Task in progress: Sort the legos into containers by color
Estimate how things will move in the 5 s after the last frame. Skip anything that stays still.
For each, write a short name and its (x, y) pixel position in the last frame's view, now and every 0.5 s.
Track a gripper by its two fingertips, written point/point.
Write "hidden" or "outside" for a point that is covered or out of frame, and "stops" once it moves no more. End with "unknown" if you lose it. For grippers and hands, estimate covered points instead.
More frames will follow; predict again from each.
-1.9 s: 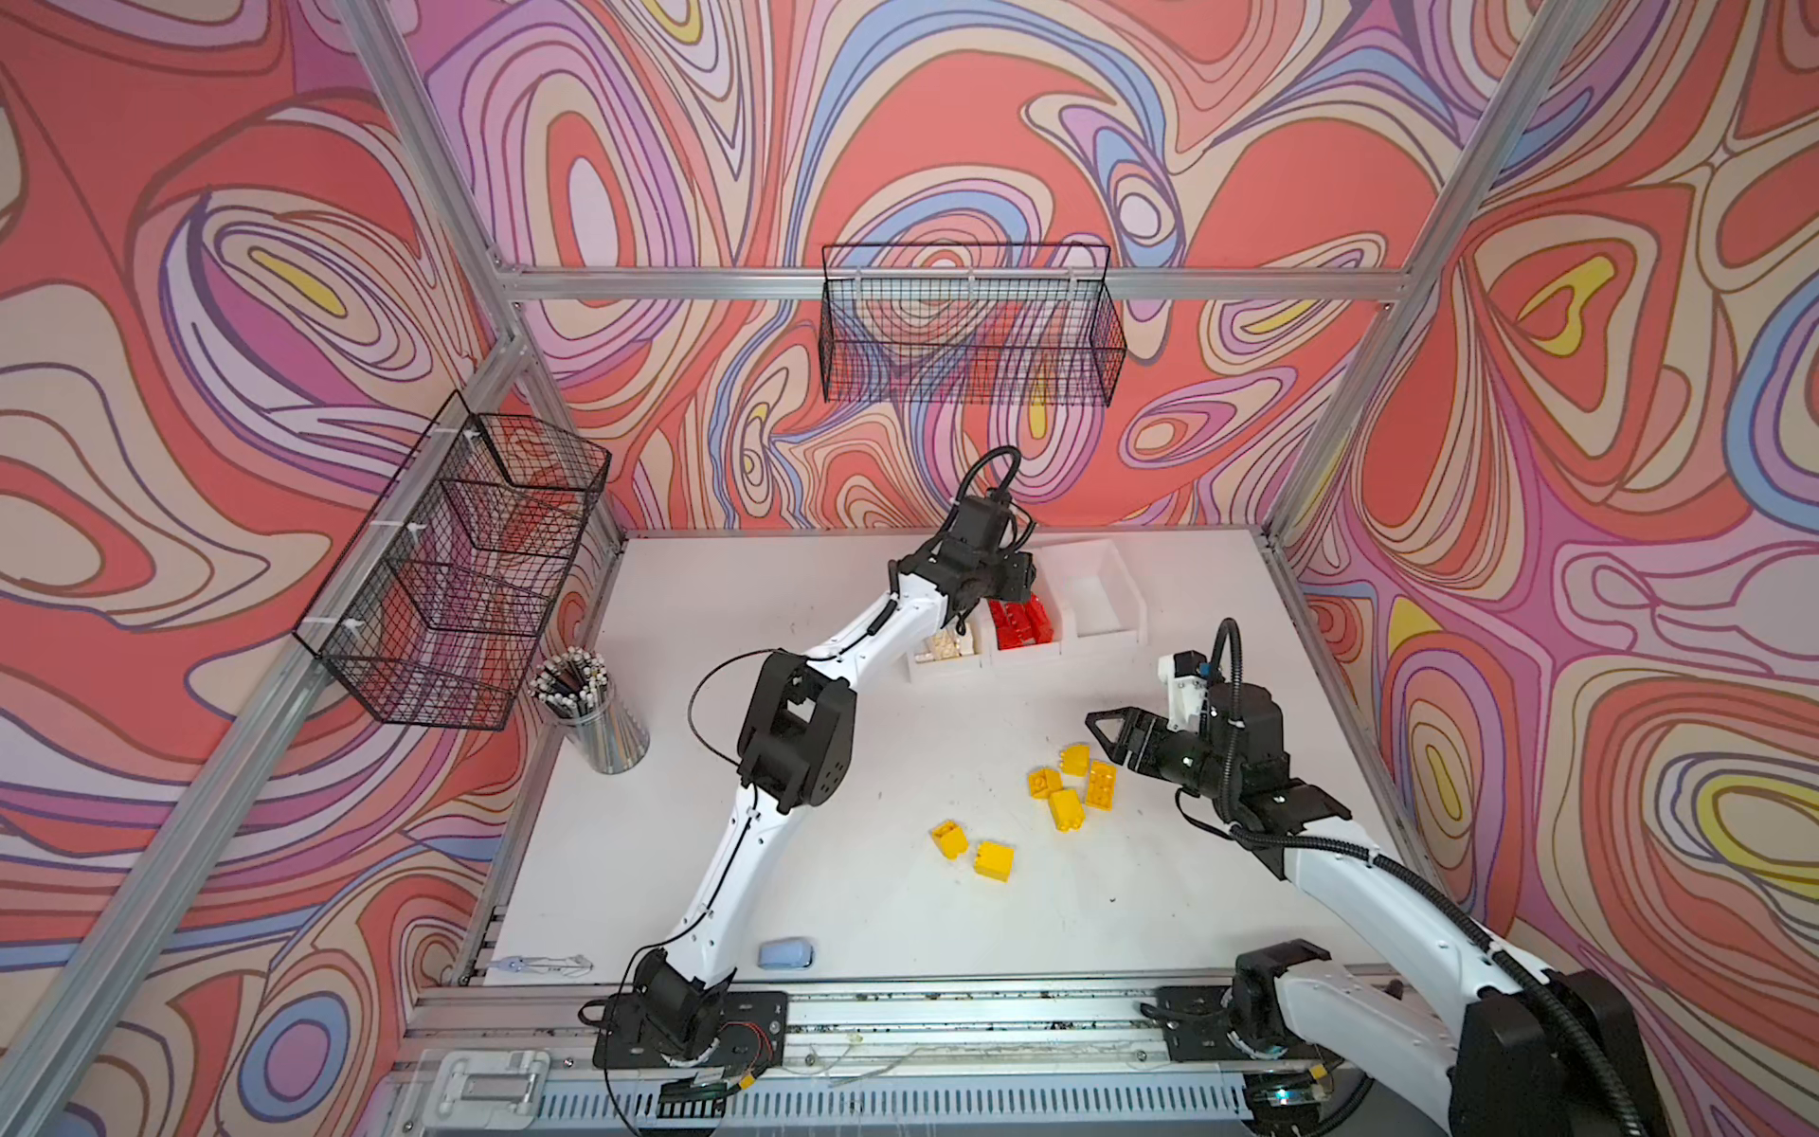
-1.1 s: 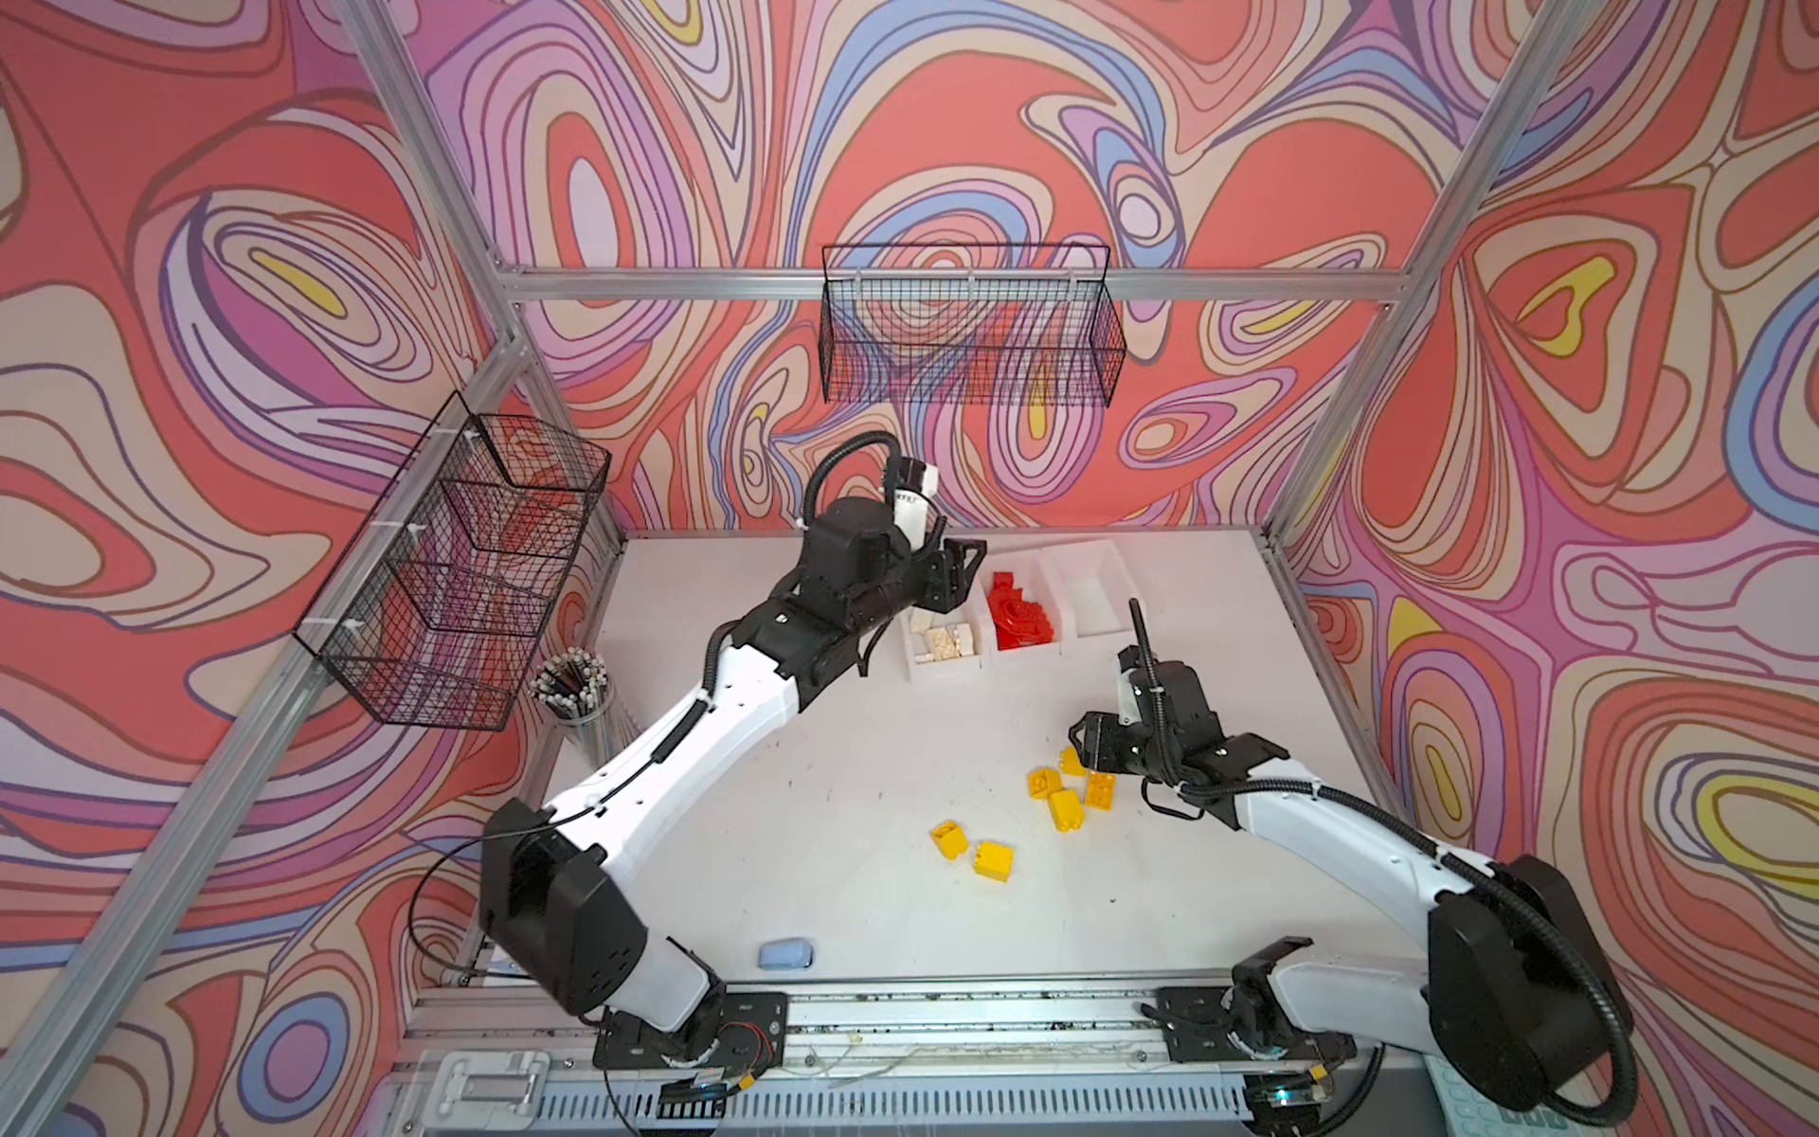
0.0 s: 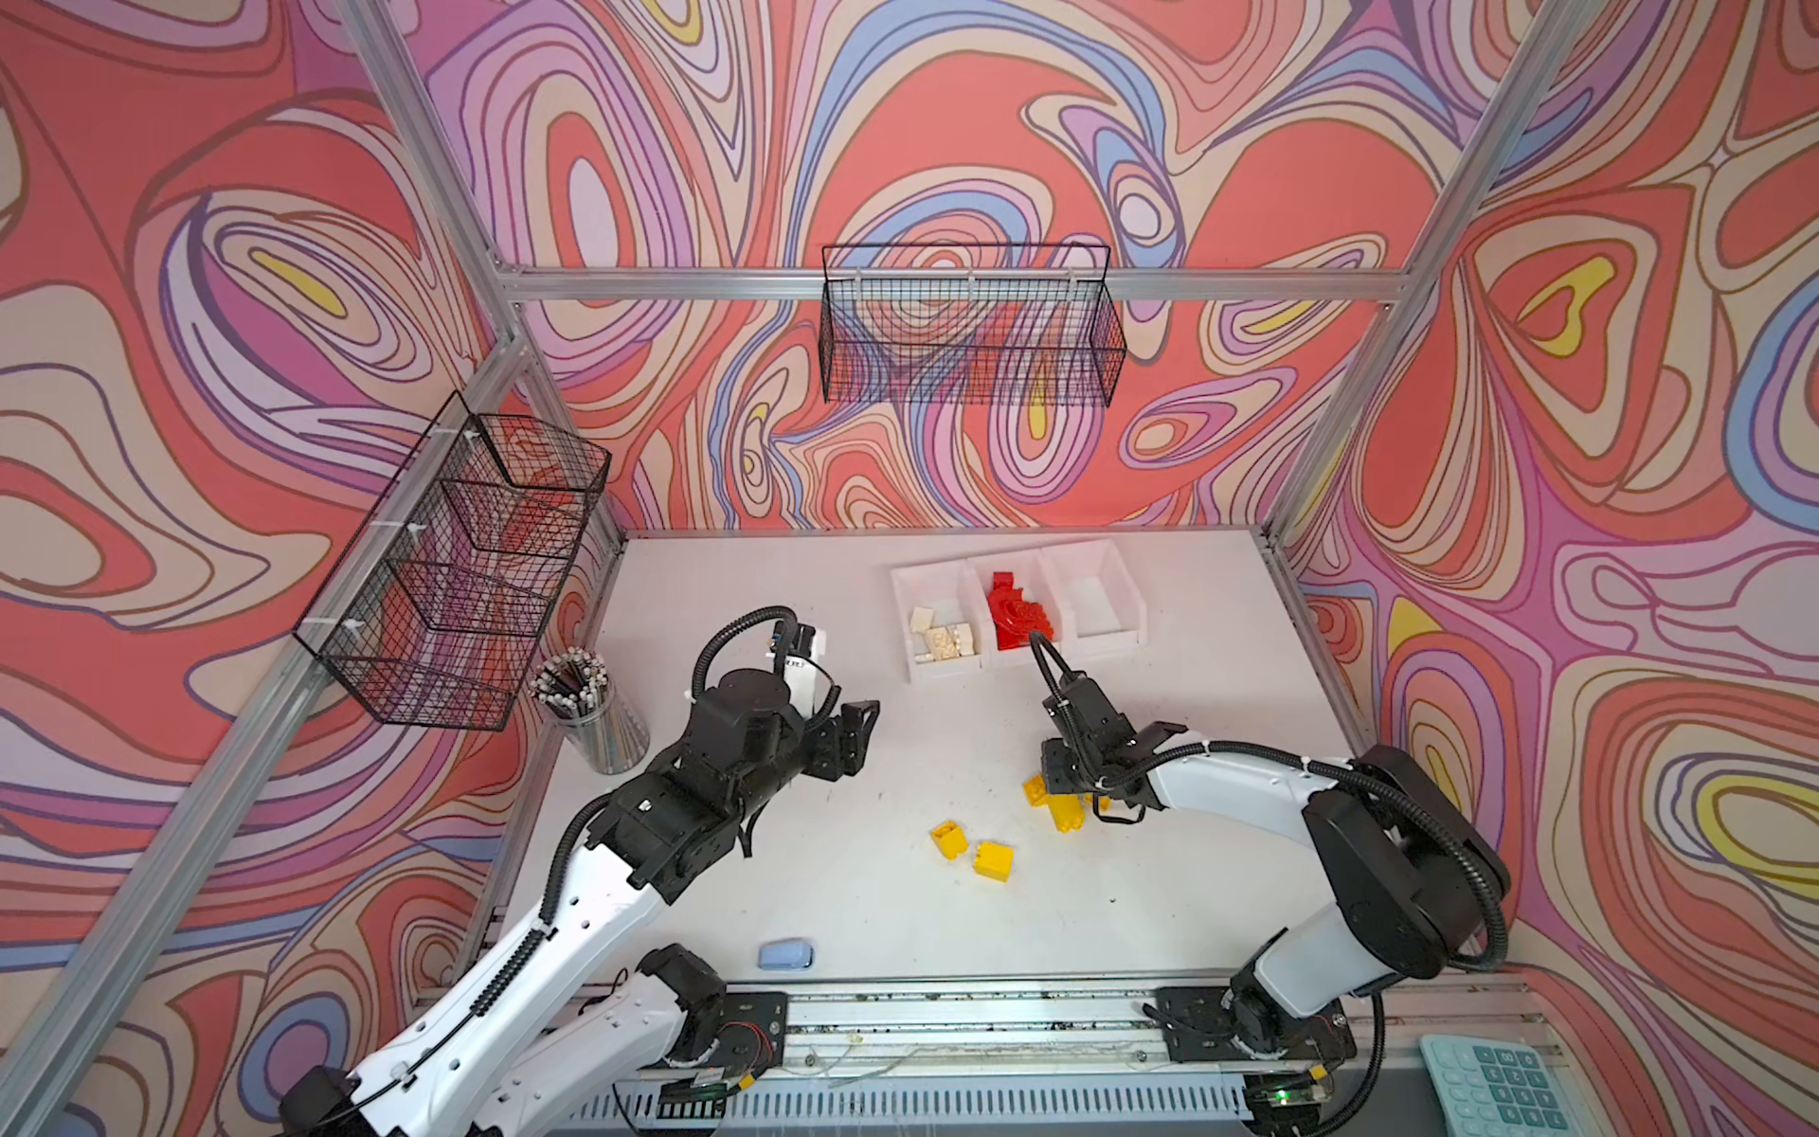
robot's left gripper: (815, 693)/(873, 706) (760, 686)/(840, 692) (773, 711)/(850, 719) (826, 761)/(894, 772) (867, 779)/(932, 797) (888, 768)/(951, 790) (959, 763)/(1016, 793) (985, 785)/(1027, 824) (1015, 779)/(1047, 812) (1030, 783)/(1045, 798) (1030, 777)/(1043, 790)
robot's right gripper: (1052, 764)/(1071, 763) (1046, 734)/(1058, 734) (1044, 675)/(1055, 675) (1099, 601)/(1109, 604) (1100, 569)/(1112, 575) (1094, 569)/(1114, 580) (1116, 594)/(1138, 607) (1132, 634)/(1156, 648) (1127, 665)/(1151, 679) stops

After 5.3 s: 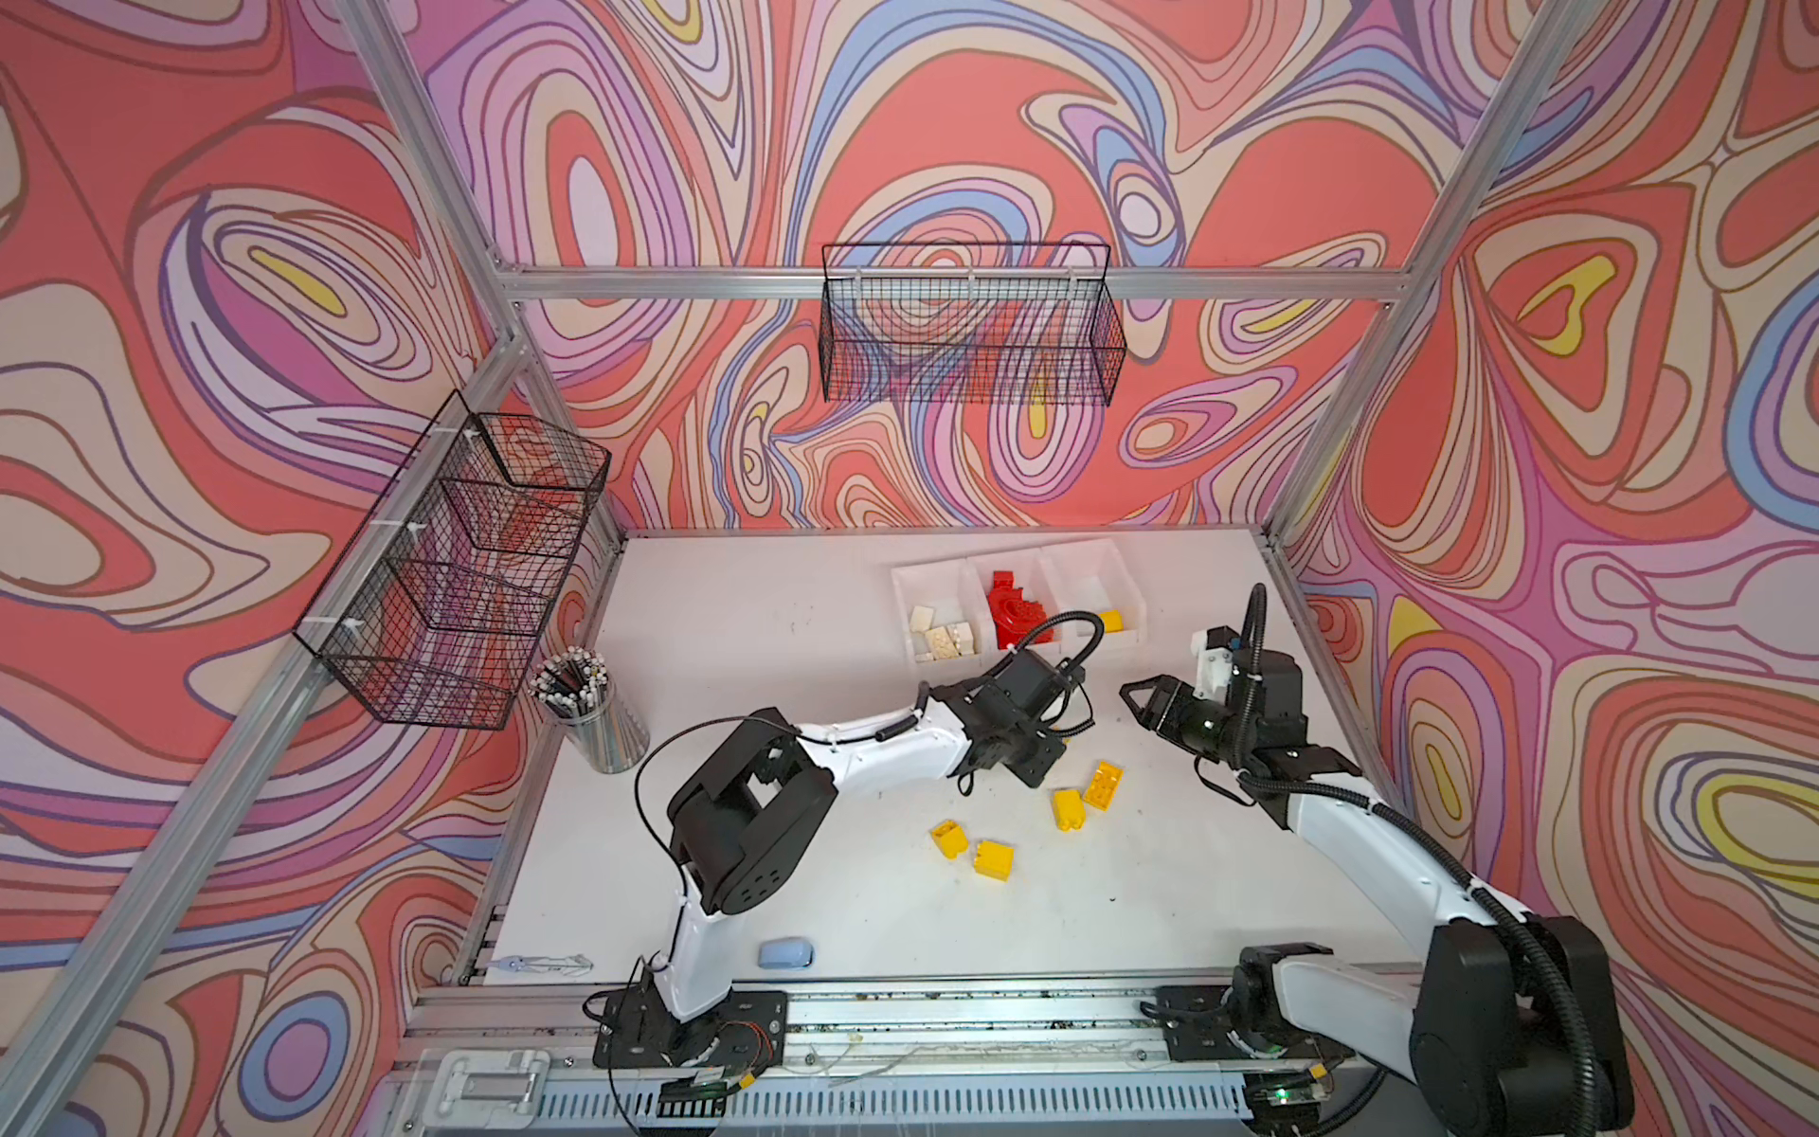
robot's left gripper: (1037, 741)/(1051, 753) (1078, 611)/(1094, 620) (1092, 579)/(1106, 584) (1084, 563)/(1119, 576) (1061, 560)/(1102, 577) (976, 541)/(1029, 559) (959, 651)/(1013, 675) (946, 678)/(999, 703) (943, 687)/(995, 712) (934, 718)/(983, 745) (924, 799)/(970, 832)
robot's right gripper: (1123, 690)/(1146, 704) (1126, 725)/(1150, 739) (1125, 738)/(1149, 751) (1116, 749)/(1141, 761) (1088, 767)/(1120, 776) (1091, 775)/(1131, 786) (1082, 768)/(1123, 778) (1076, 775)/(1096, 778) (1077, 766)/(1095, 768) (1084, 658)/(1101, 661) (1082, 574)/(1098, 579)

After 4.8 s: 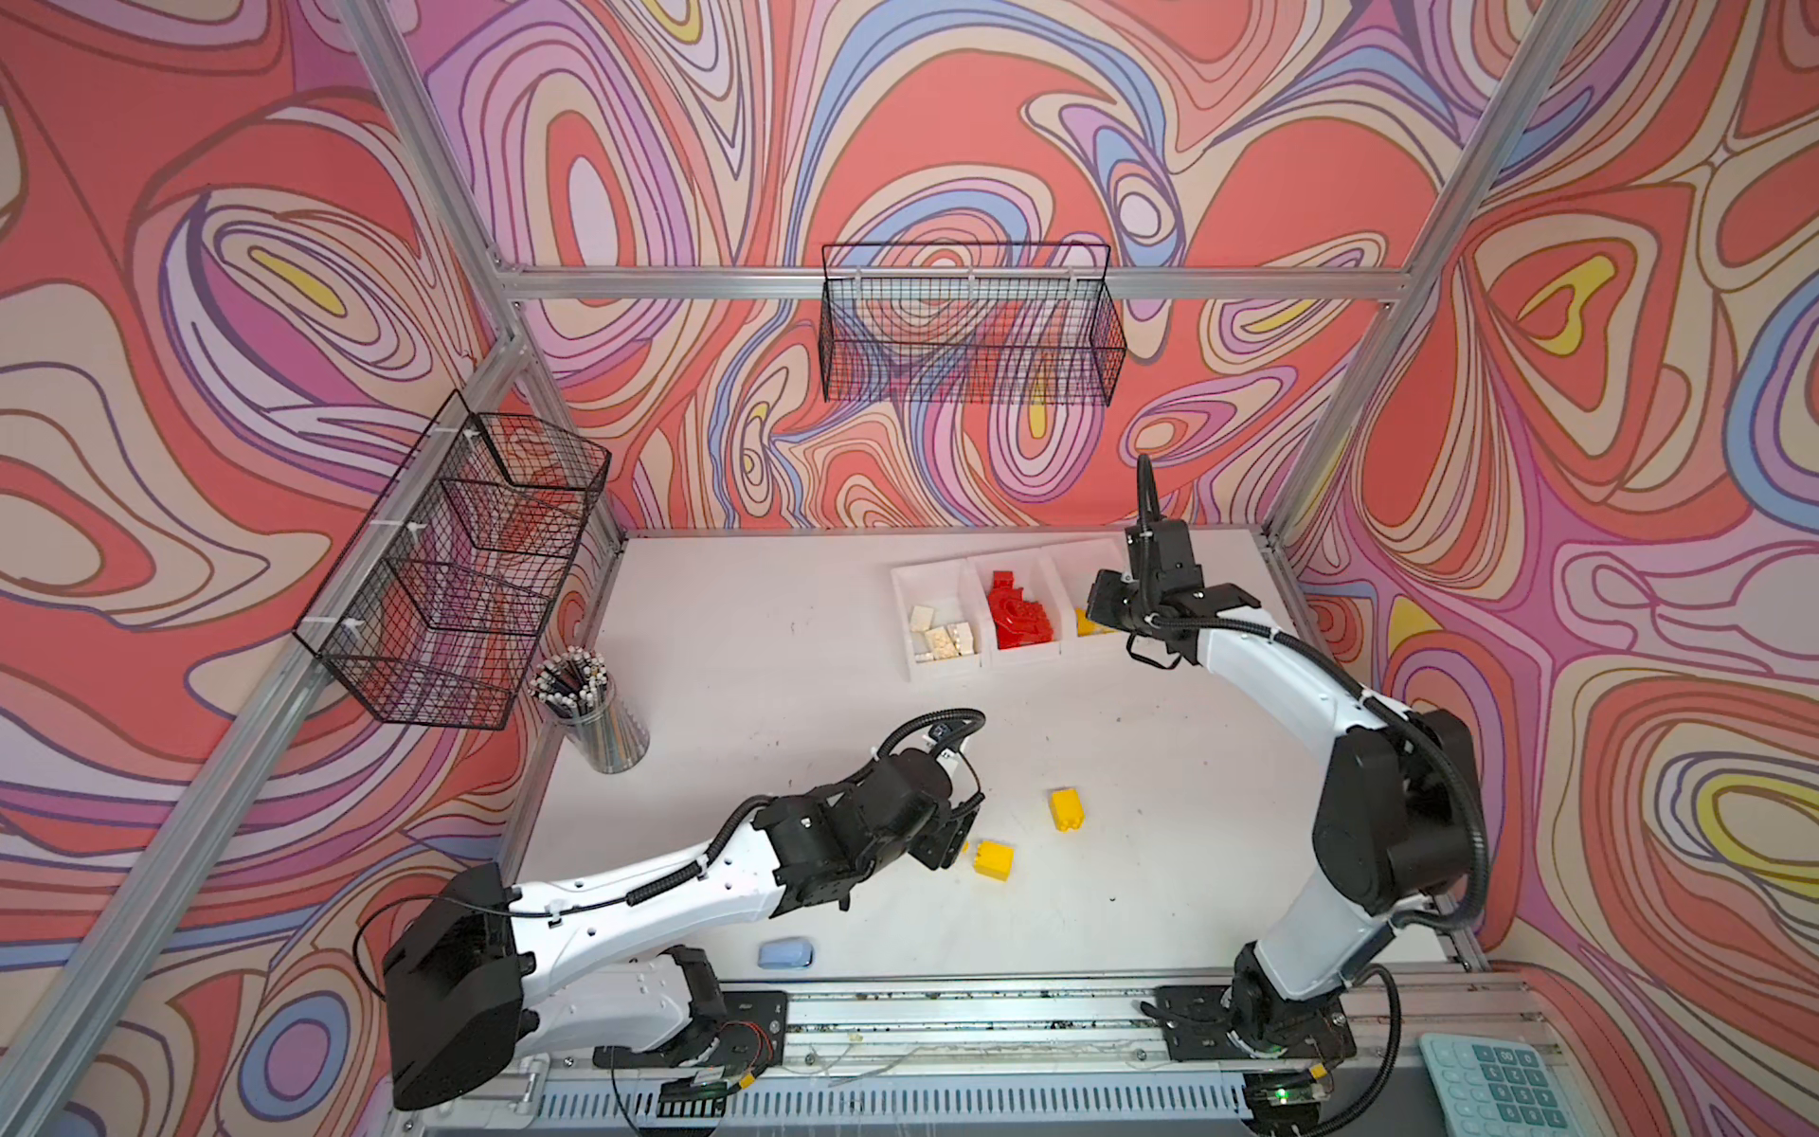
yellow lego brick: (992, 858) hidden hidden hidden hidden hidden hidden hidden (1094, 583) (1088, 608) (1088, 608)
robot's left gripper: (927, 776)/(974, 808) (929, 816)/(974, 849) (944, 829)/(991, 862) (967, 836)/(1014, 868) (981, 853)/(1021, 880) (994, 852)/(1019, 870) (1031, 720)/(1057, 735) (1075, 609)/(1098, 618) (1088, 571)/(1108, 576) (1081, 559)/(1116, 569) (1048, 566)/(1090, 579)
robot's right gripper: (1093, 598)/(1109, 602) (1078, 560)/(1094, 565) (1076, 549)/(1105, 560) (1108, 568)/(1139, 580) (1116, 601)/(1147, 614) (1117, 607)/(1148, 620) (1116, 686)/(1147, 698) (1110, 731)/(1139, 741) (1094, 750)/(1123, 757) (1087, 759)/(1115, 764) (1072, 774)/(1105, 777)

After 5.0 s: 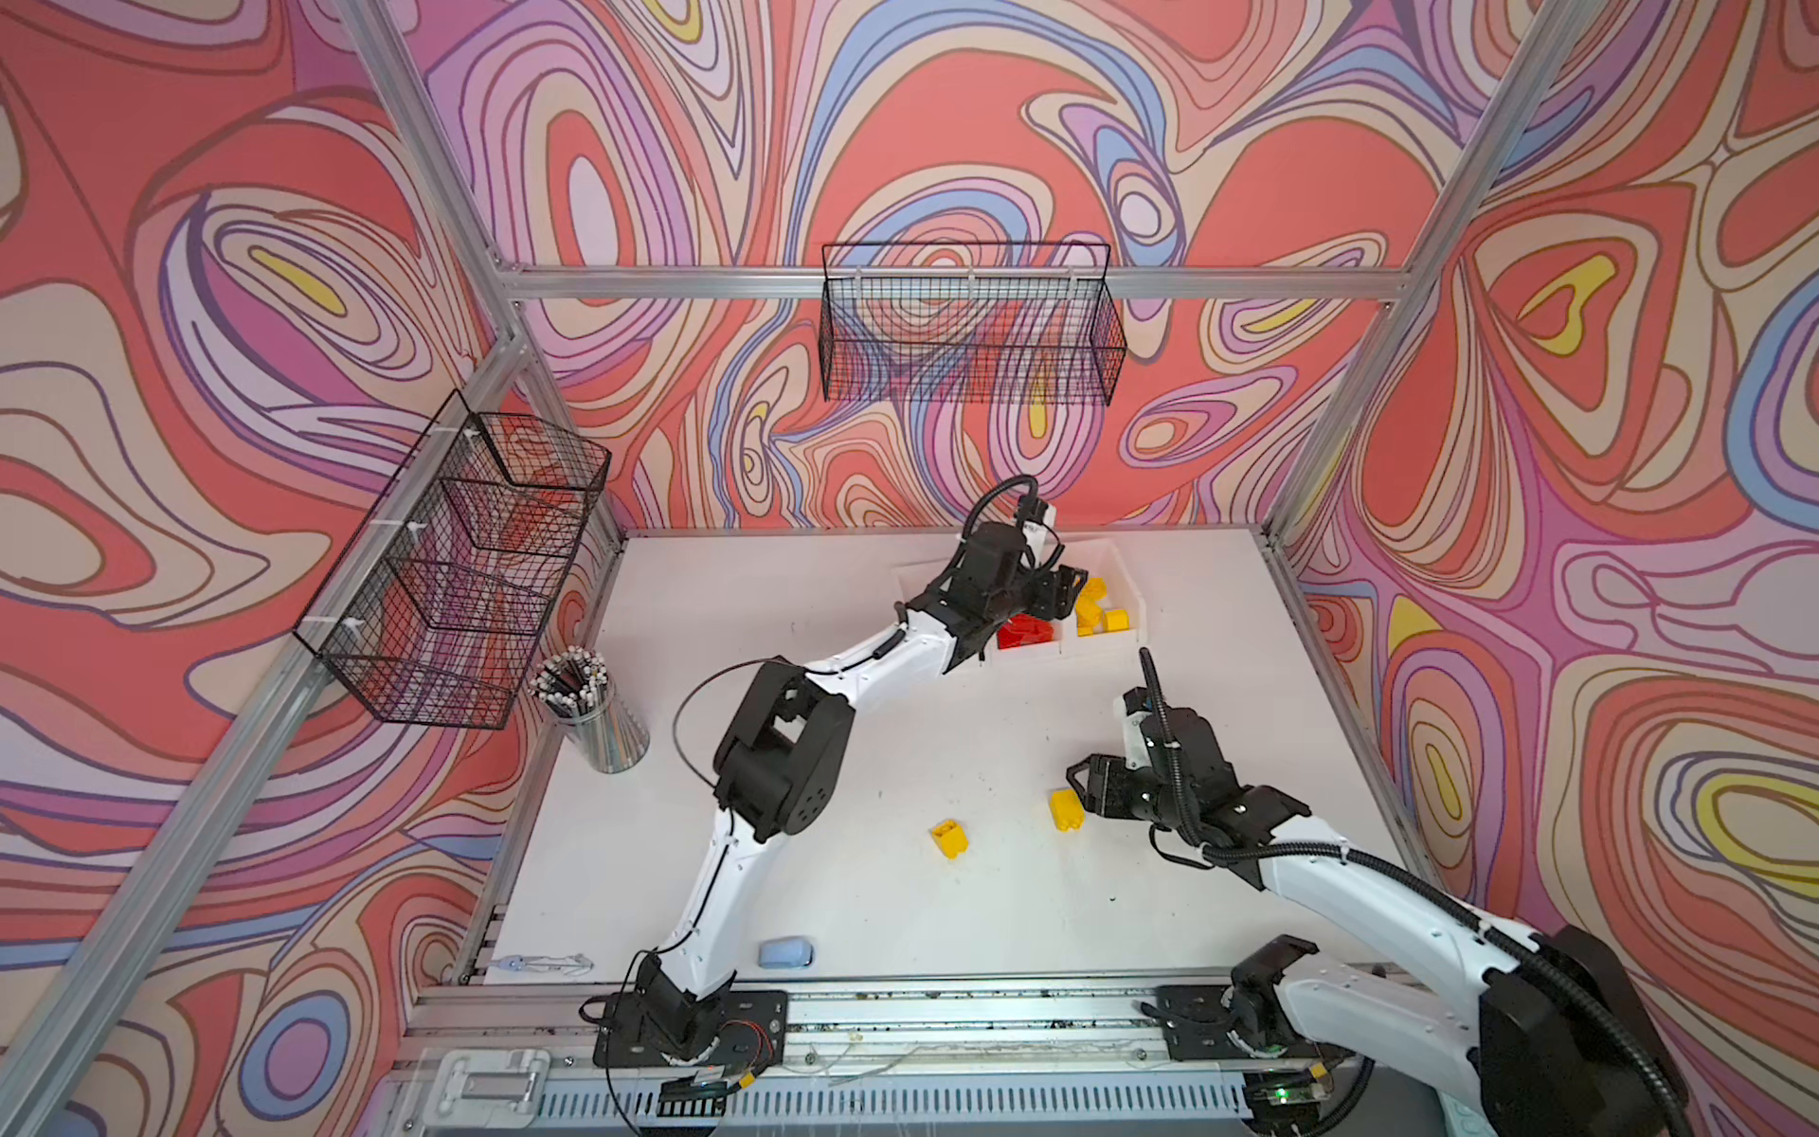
yellow lego brick: (1066, 807) hidden hidden hidden hidden (1084, 577) stops
robot's left gripper: (1044, 563)/(1086, 576) (955, 594)/(1005, 603) (886, 693)/(936, 701) (860, 747)/(910, 756) (854, 813)/(904, 823) (861, 846)/(909, 855) (896, 840)/(943, 848) (953, 833)/(1000, 840) (970, 850)/(1009, 862) (978, 847)/(995, 854) (1032, 689)/(1052, 695)
robot's right gripper: (1069, 775)/(1103, 778) (1049, 806)/(1087, 803) (1050, 803)/(1068, 801) (1041, 703)/(1059, 702) (1073, 574)/(1089, 578) (1066, 544)/(1088, 550) (1077, 573)/(1106, 582) (1105, 596)/(1135, 607) (1095, 599)/(1125, 609) (1094, 605)/(1124, 614) (1101, 674)/(1130, 684)

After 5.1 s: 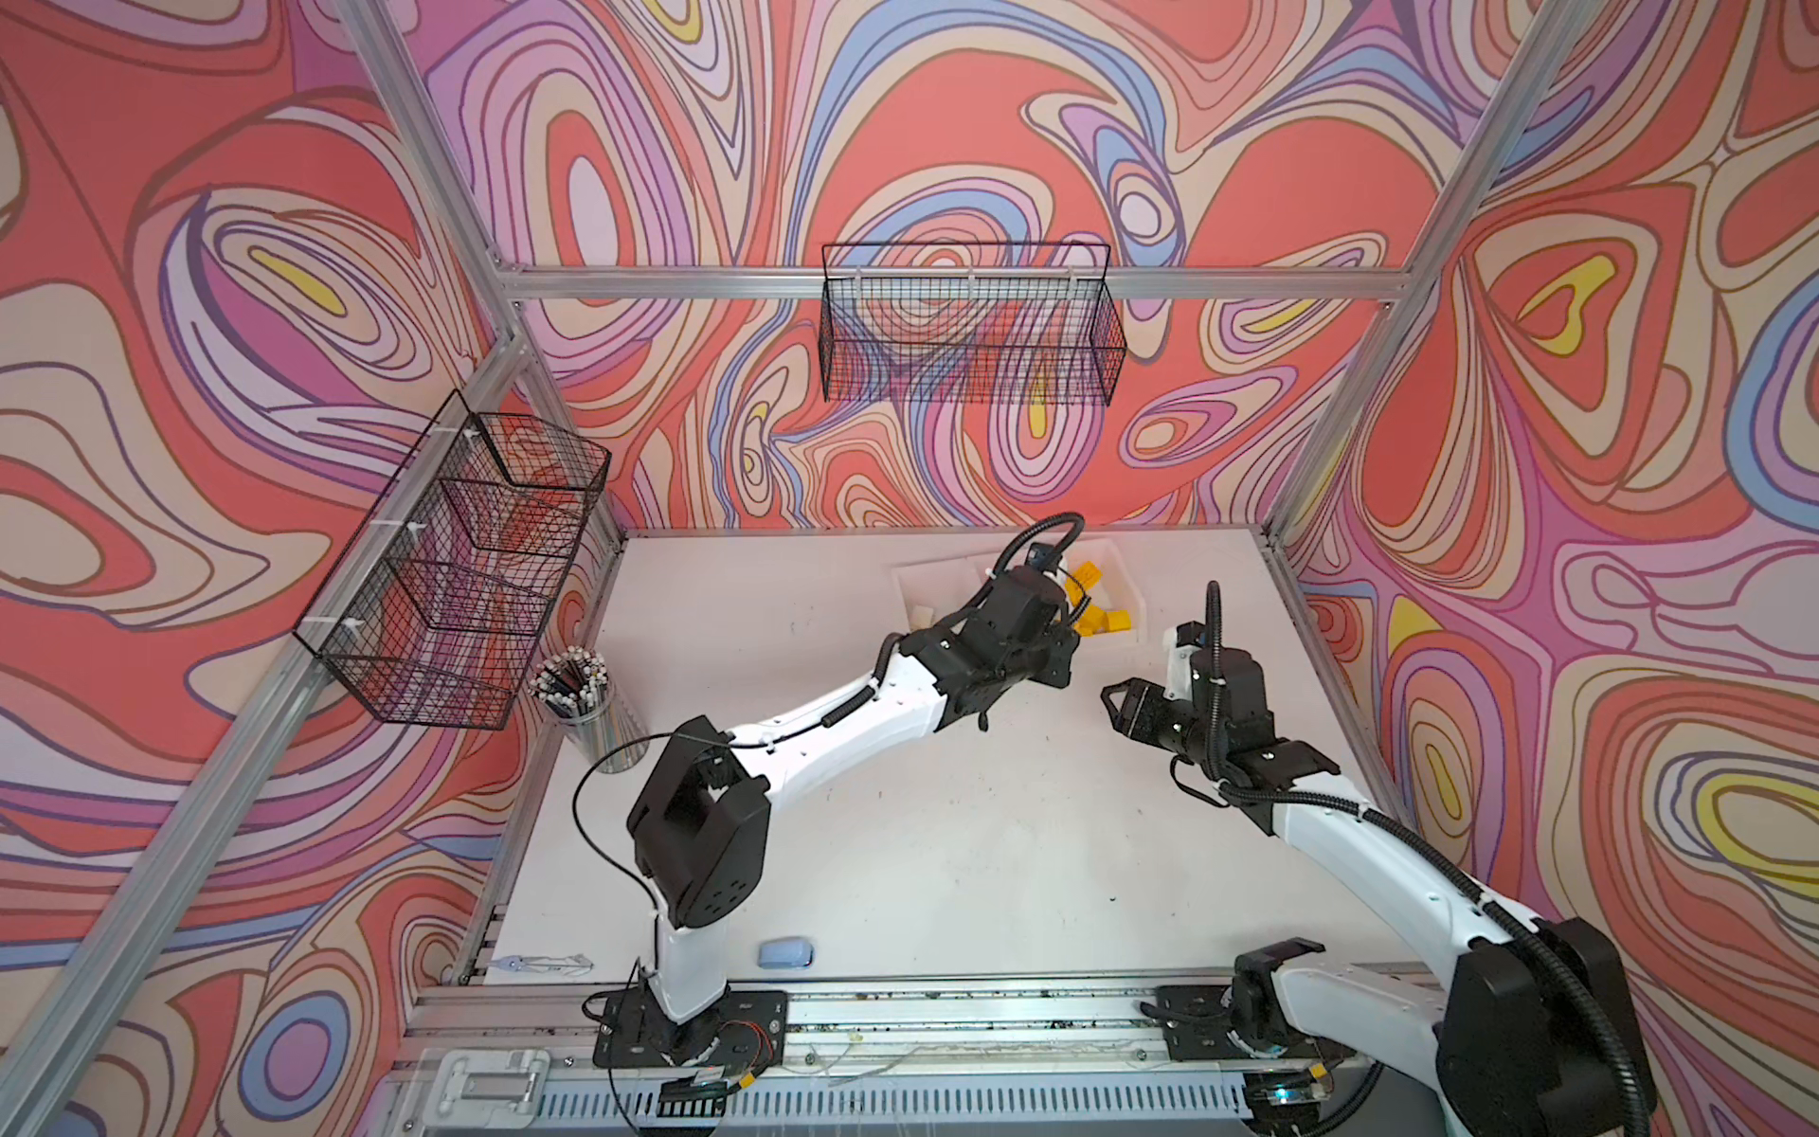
robot's left gripper: (1054, 636)/(1073, 641) (1095, 594)/(1111, 596) (1103, 554)/(1118, 555) (1074, 567)/(1110, 570) (1037, 540)/(1083, 548) (872, 617)/(934, 628) (693, 741)/(775, 730) (682, 708)/(752, 696) (695, 685)/(762, 682) (702, 705)/(770, 704) (696, 682)/(764, 680)
robot's right gripper: (1103, 693)/(1132, 703) (1096, 751)/(1123, 759) (1091, 755)/(1117, 761) (1093, 754)/(1119, 760) (1100, 741)/(1137, 748) (1111, 694)/(1166, 708) (1140, 689)/(1205, 703) (1161, 658)/(1226, 673) (1177, 653)/(1241, 670) (1165, 674)/(1231, 686) (1155, 652)/(1219, 661)

